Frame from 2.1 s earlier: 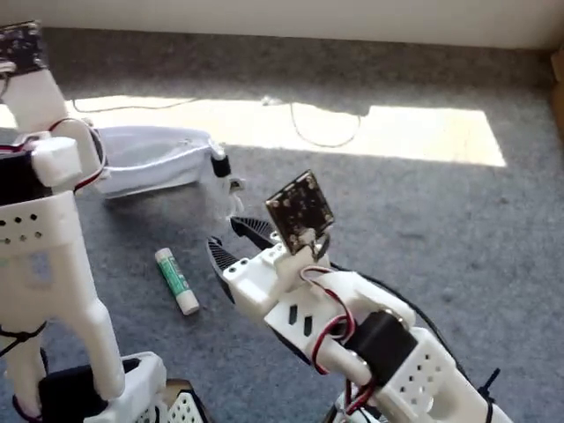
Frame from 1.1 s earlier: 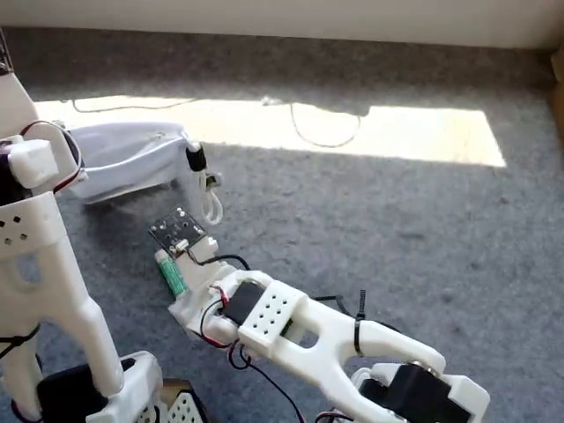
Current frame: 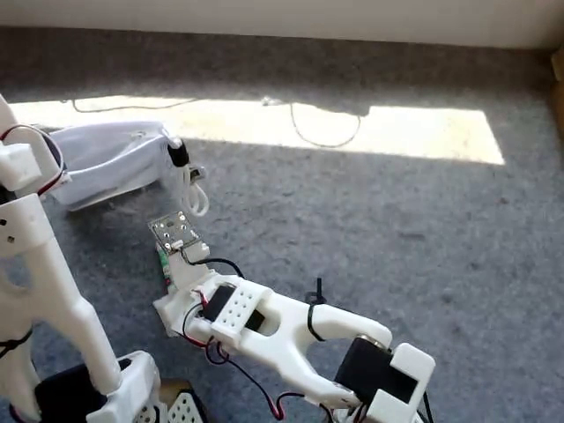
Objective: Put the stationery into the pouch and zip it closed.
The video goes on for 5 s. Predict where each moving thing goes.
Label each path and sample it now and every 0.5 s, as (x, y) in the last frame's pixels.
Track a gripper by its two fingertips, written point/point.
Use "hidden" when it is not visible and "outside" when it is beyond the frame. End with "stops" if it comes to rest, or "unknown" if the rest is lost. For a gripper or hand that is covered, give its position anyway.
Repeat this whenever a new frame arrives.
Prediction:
green and white glue stick: (171, 275) (164, 270) (166, 275) (183, 283) (201, 284) (216, 284) hidden hidden hidden (329, 281) (338, 277)
translucent white zipper pouch: (112, 165) (112, 165) (112, 165) (112, 165) (114, 164) (116, 164) (119, 164) (122, 164) (165, 161) (202, 169) (204, 171)
left gripper: (51, 167)/(55, 174) (51, 167)/(55, 174) (51, 167)/(55, 174) (51, 167)/(55, 174) (54, 167)/(57, 173) (57, 167)/(61, 173) (60, 167)/(64, 173) (63, 167)/(67, 173) (109, 162)/(113, 168) (145, 167)/(148, 173) (146, 170)/(150, 176)
right gripper: (167, 290)/(194, 279) (160, 285)/(186, 276) (162, 283)/(182, 275) (174, 284)/(191, 276) (191, 284)/(208, 275) (206, 284)/(222, 273) (209, 285)/(225, 274) (212, 286)/(228, 275) (275, 265)/(292, 256) (318, 268)/(336, 263) (325, 265)/(344, 261)

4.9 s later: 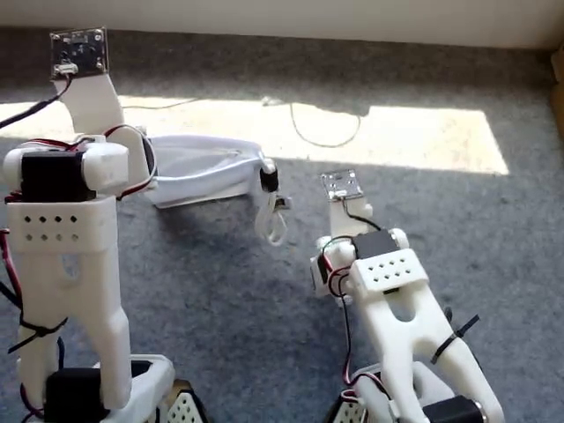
green and white glue stick: (338, 277) (335, 277) (333, 277) (330, 278) (331, 255) (295, 212) (238, 167) (208, 130) (204, 128) (199, 151) (201, 164)
right gripper: (326, 265)/(345, 261) (323, 264)/(342, 260) (320, 262)/(339, 258) (317, 261)/(336, 257) (320, 241)/(339, 236) (278, 196)/(301, 189) (217, 157)/(245, 144) (186, 114)/(218, 100) (183, 111)/(215, 98) (180, 137)/(205, 122) (184, 156)/(211, 136)

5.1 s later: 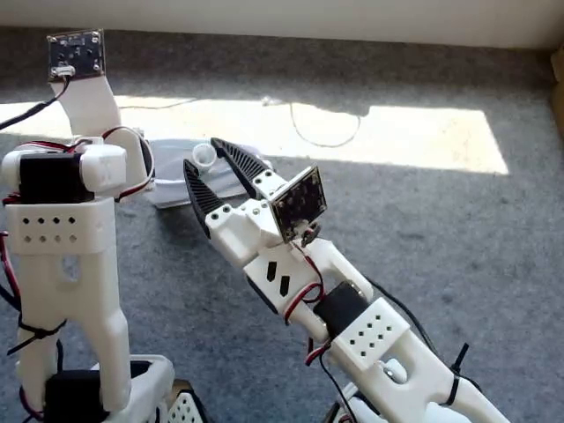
green and white glue stick: (202, 167) (183, 180) stops
right gripper: (185, 160)/(212, 138) (221, 167)/(262, 138) (254, 187)/(293, 167) (244, 183)/(281, 164) (260, 170)/(289, 160) (255, 169)/(290, 153) (251, 170)/(286, 150) (250, 177)/(267, 162) (250, 179)/(262, 167) (237, 192)/(253, 177) (231, 195)/(251, 178)

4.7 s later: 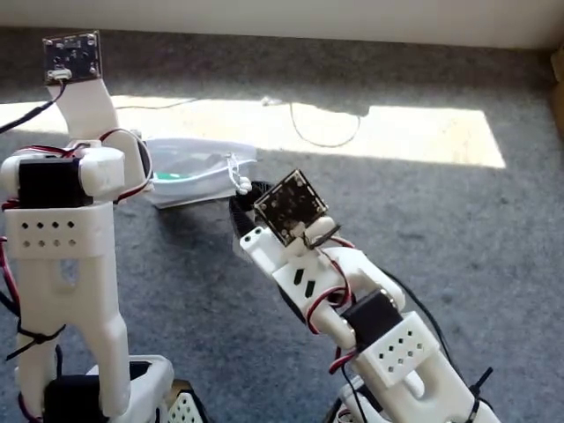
green and white glue stick: (182, 179) (182, 179) (182, 179) (181, 178) (180, 178) (179, 177) (179, 178) (180, 178) (186, 180) (196, 182) hidden
translucent white zipper pouch: (201, 173) (201, 173) (201, 173) (200, 172) (200, 171) (199, 170) (199, 171) (199, 171) (206, 176) (219, 183) (259, 186)
left gripper: (143, 173)/(146, 179) (143, 173)/(146, 179) (143, 173)/(146, 179) (143, 173)/(146, 179) (142, 173)/(146, 179) (141, 173)/(145, 179) (142, 173)/(146, 179) (143, 173)/(146, 179) (161, 167)/(164, 173) (191, 159)/(194, 164) (252, 162)/(254, 167)
right gripper: (232, 197)/(249, 182) (230, 193)/(253, 176) (229, 188)/(255, 171) (222, 190)/(248, 172) (217, 192)/(242, 173) (214, 186)/(242, 168) (214, 188)/(242, 169) (212, 193)/(235, 178) (229, 216)/(248, 202) (259, 251)/(278, 237) (284, 263)/(303, 253)

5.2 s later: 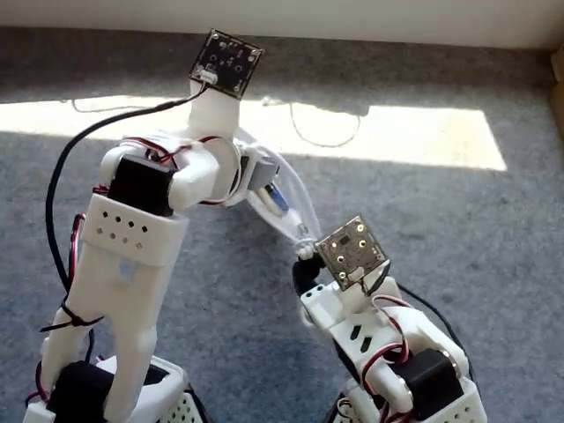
translucent white zipper pouch: (275, 187) (298, 187) (305, 189) (314, 192) (332, 200) (350, 208) (342, 205) (334, 202) (330, 200) stops
left gripper: (276, 164)/(279, 169) (316, 161)/(321, 166) (338, 153)/(344, 158) (356, 151)/(362, 155) (350, 147)/(381, 164) (345, 144)/(399, 173) (290, 135)/(344, 171) (236, 127)/(289, 170) (213, 156)/(269, 206) (220, 202)/(274, 257) (263, 214)/(289, 262)
right gripper: (296, 263)/(316, 255) (298, 264)/(317, 256) (298, 265)/(317, 256) (297, 266)/(317, 256) (297, 267)/(317, 257) (297, 267)/(317, 257) (304, 263)/(324, 254) (312, 258)/(330, 251) (315, 252)/(334, 246) (316, 247)/(335, 241) (316, 247)/(335, 241)

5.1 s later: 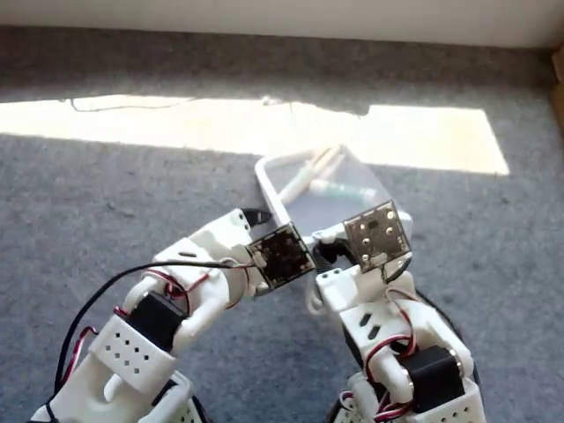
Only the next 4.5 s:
green and white glue stick: (343, 190) (343, 190) (343, 190) (341, 185) (341, 184) (342, 188) (342, 188) (342, 188) (340, 184) (338, 178)
left gripper: (271, 216)/(292, 263) (289, 219)/(303, 264) (301, 225)/(308, 265) (304, 226)/(308, 255) (304, 226)/(309, 253) (293, 224)/(309, 259) (285, 218)/(307, 256) (293, 215)/(310, 254) (305, 220)/(316, 249) (312, 220)/(315, 240)
right gripper: (316, 247)/(335, 241) (316, 247)/(335, 241) (316, 247)/(335, 241) (316, 245)/(335, 238) (316, 244)/(335, 238) (316, 245)/(335, 238) (317, 244)/(336, 238) (317, 243)/(336, 237) (316, 243)/(336, 237) (328, 234)/(348, 226)

